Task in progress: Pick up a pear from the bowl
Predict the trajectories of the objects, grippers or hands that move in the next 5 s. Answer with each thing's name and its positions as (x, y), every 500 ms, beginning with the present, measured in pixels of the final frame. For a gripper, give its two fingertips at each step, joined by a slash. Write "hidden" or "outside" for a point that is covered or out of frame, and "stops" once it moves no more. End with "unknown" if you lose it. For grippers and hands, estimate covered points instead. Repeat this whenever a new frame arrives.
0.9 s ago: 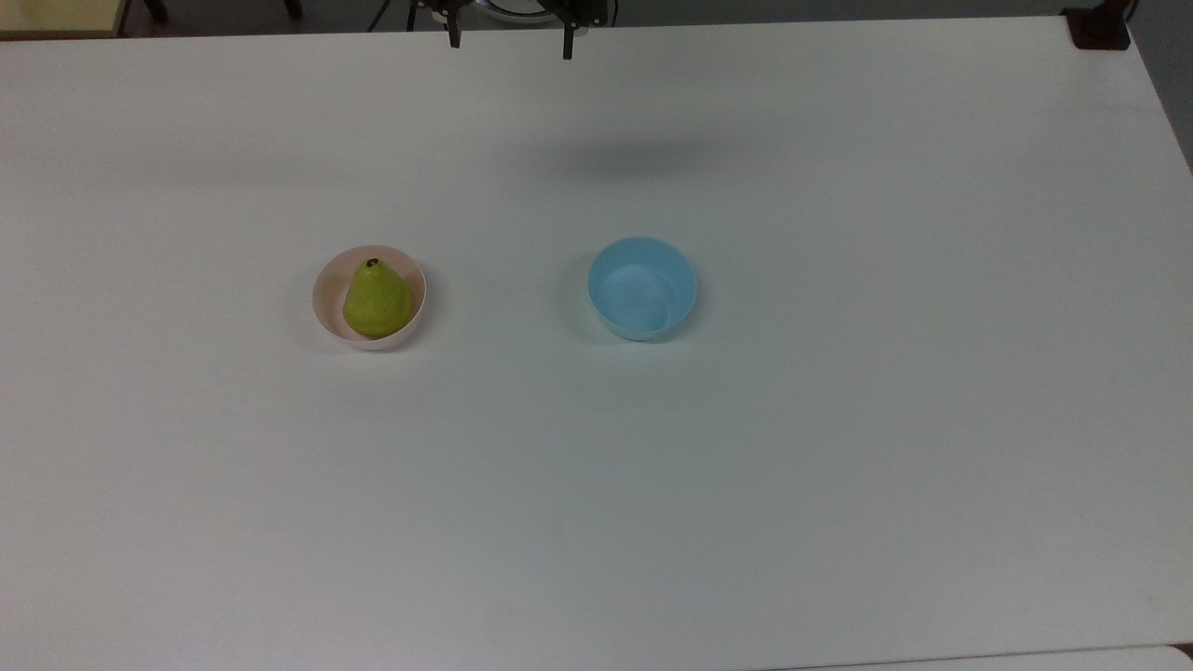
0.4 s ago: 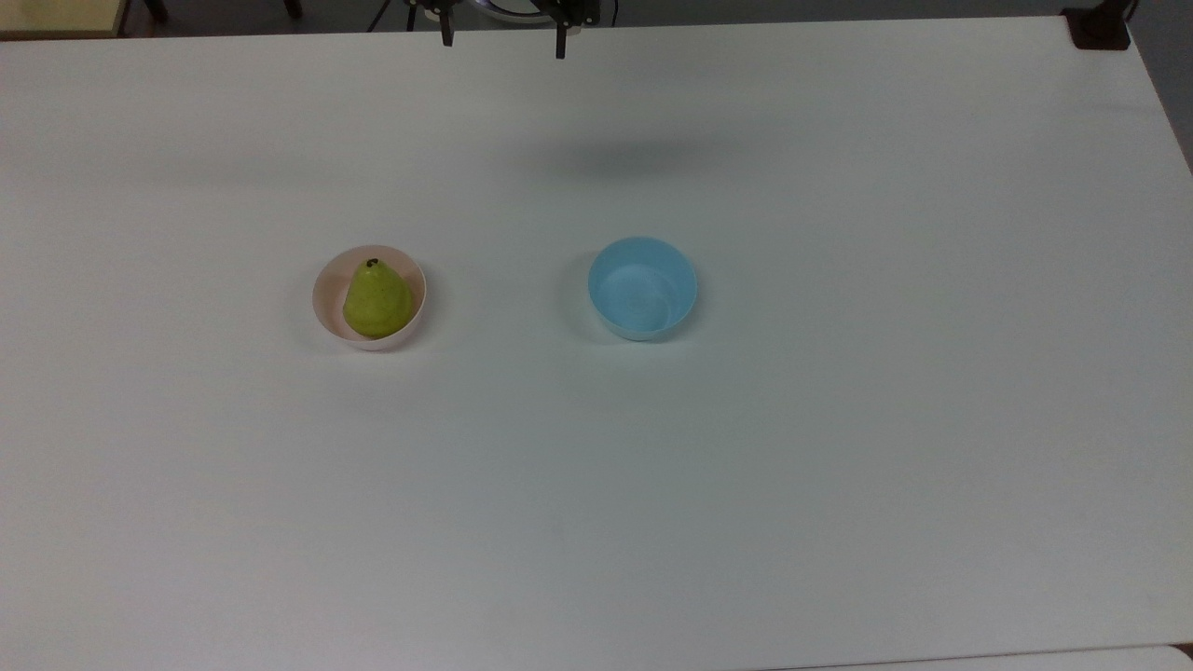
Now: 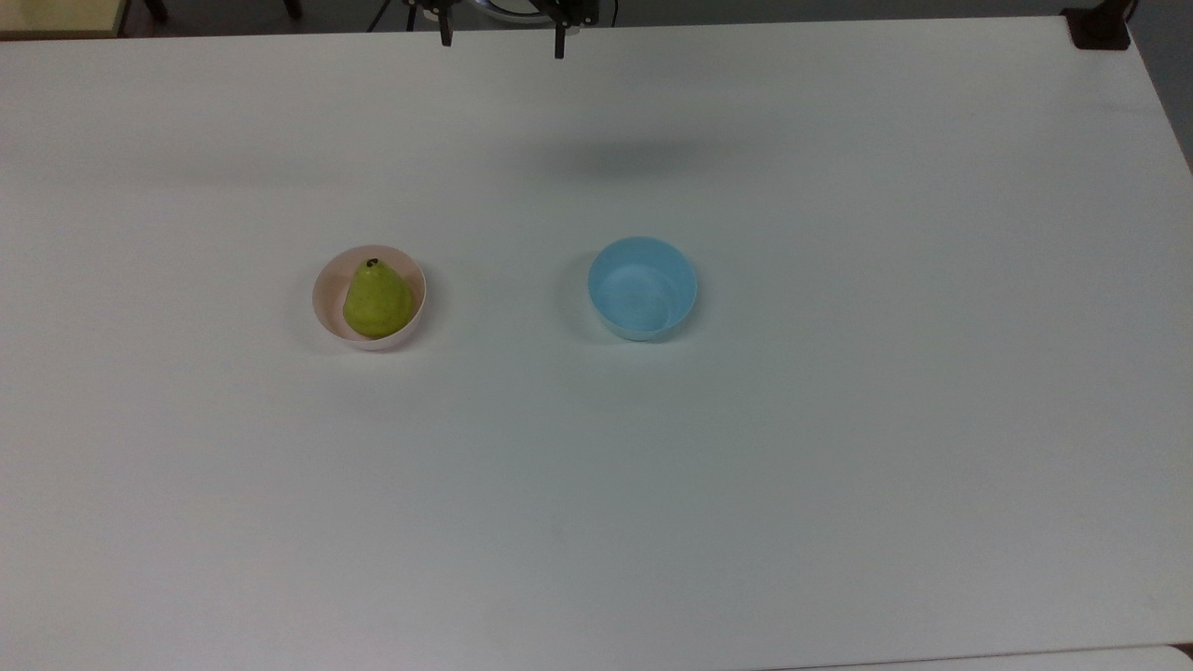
gripper: (449, 40)/(550, 51) (363, 37)/(465, 45) (274, 73)/(376, 82) (227, 140)/(326, 145) (214, 206)/(308, 210) (271, 248)/(361, 246) (314, 285)/(397, 281) (336, 299)/(405, 294) (341, 303)/(403, 298) (345, 306)/(399, 301) (341, 279)/(398, 275)

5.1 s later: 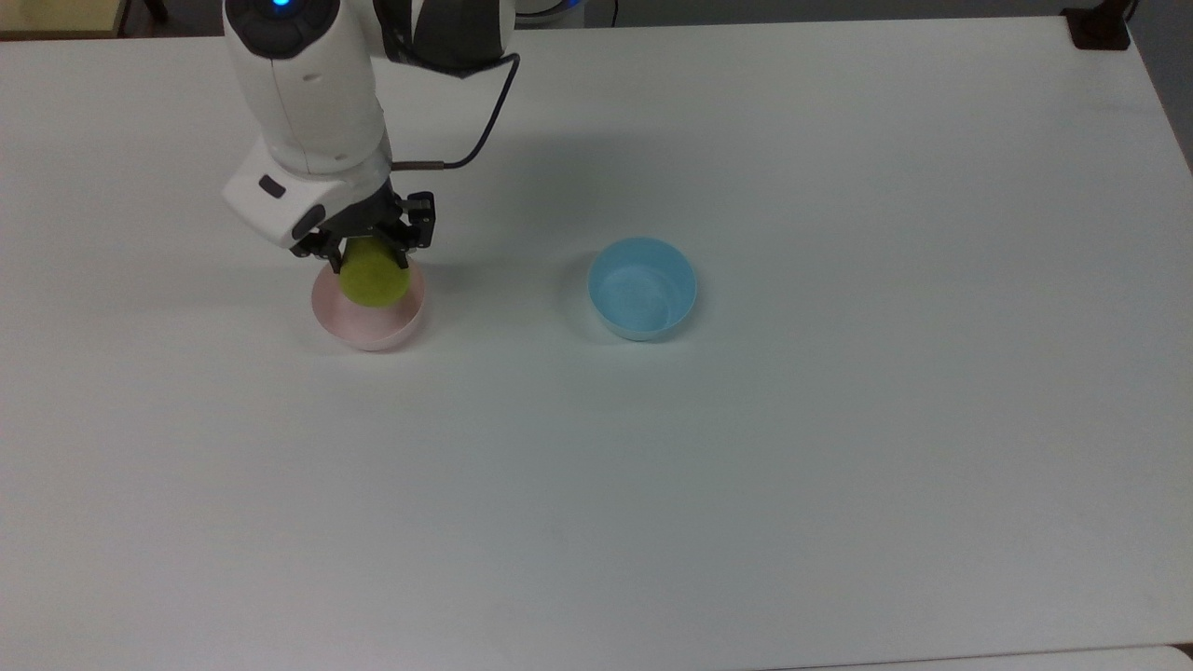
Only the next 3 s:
green pear: (373, 268) (295, 249) (212, 270) (186, 299) (187, 310) stops
gripper: (341, 271)/(398, 266) (263, 245)/(324, 246) (173, 266)/(231, 270) (162, 295)/(217, 300) (132, 292)/(216, 301) (185, 244)/(278, 253) (339, 167)/(439, 175)

